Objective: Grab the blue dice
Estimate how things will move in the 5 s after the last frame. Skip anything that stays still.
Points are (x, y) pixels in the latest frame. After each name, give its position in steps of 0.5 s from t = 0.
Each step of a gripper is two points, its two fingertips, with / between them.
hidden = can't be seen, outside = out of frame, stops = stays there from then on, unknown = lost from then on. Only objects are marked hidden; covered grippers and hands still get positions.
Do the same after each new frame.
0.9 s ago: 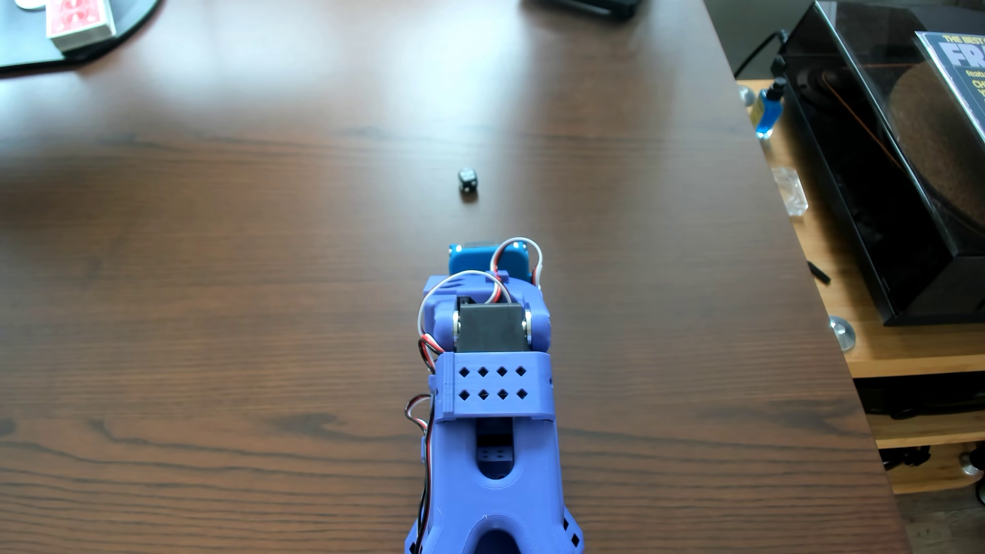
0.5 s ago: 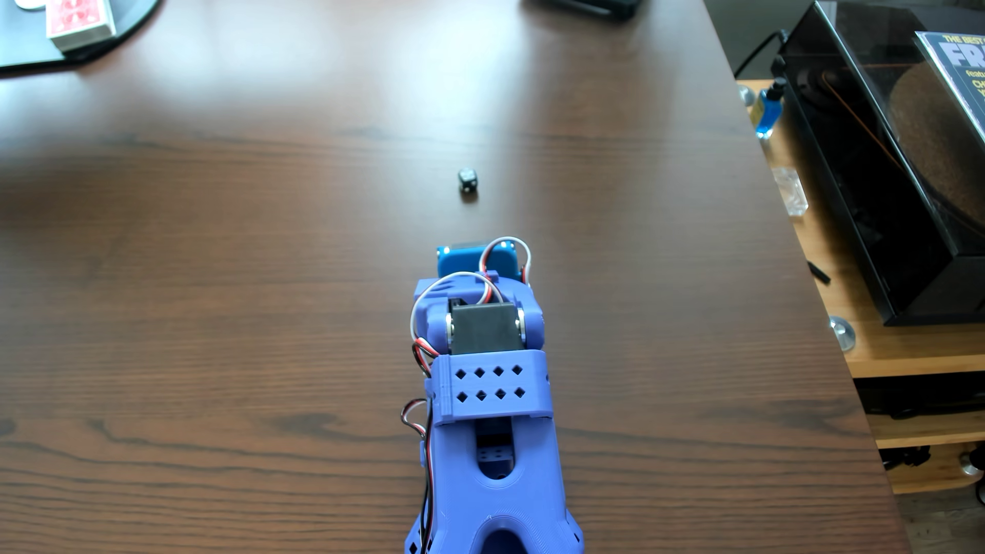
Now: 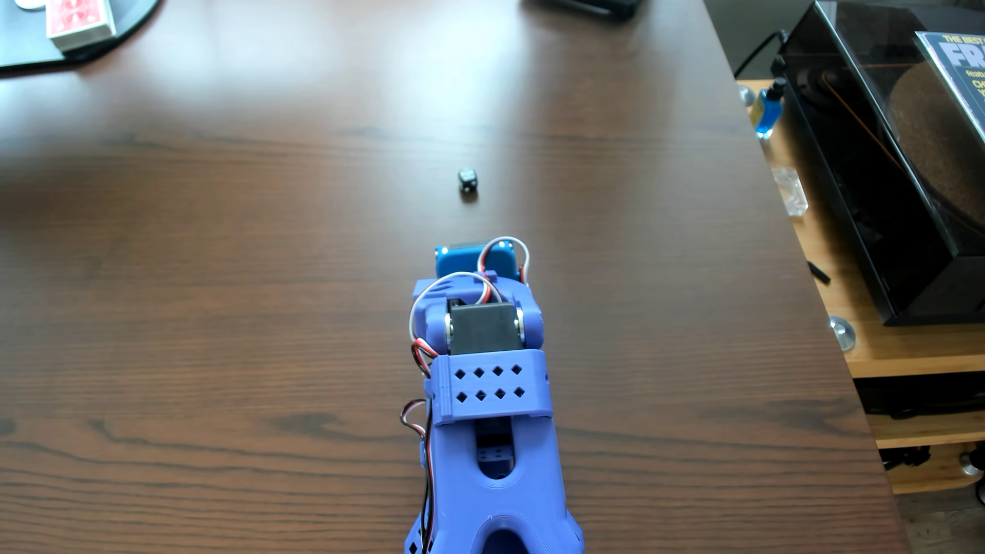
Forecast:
blue robot gripper: (480, 315)/(482, 328) (488, 289)/(493, 314) (479, 167)/(486, 210) (453, 146)/(462, 191) (473, 155)/(478, 199) (482, 162)/(485, 202) (474, 166)/(477, 199) (469, 170)/(472, 196) (474, 160)/(476, 178) (473, 95)/(476, 112) outside

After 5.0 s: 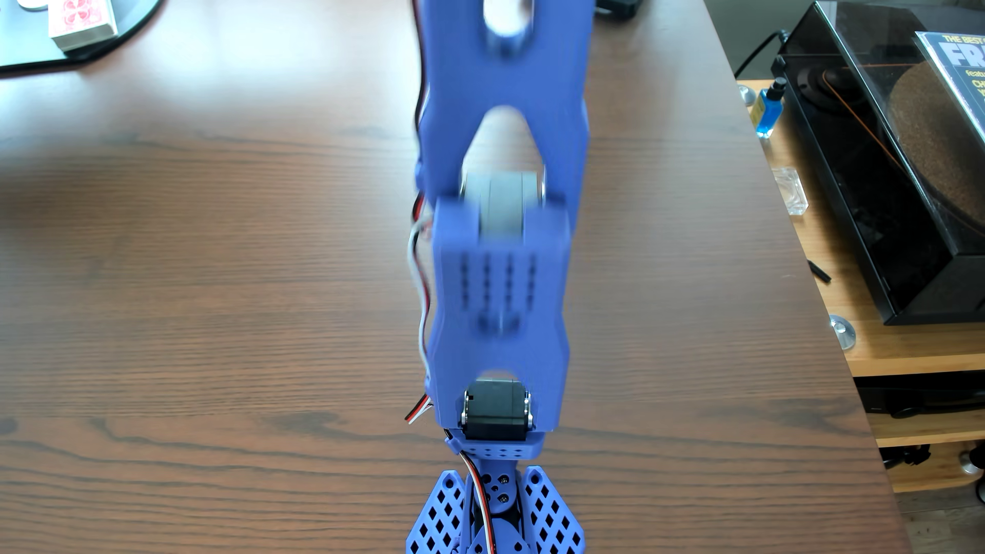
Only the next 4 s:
blue robot gripper: outside outside outside (519, 26)/(517, 54) (507, 78)/(506, 104) (492, 143)/(493, 166) (481, 209)/(483, 228) (486, 274)/(489, 291) (486, 291)/(489, 308)

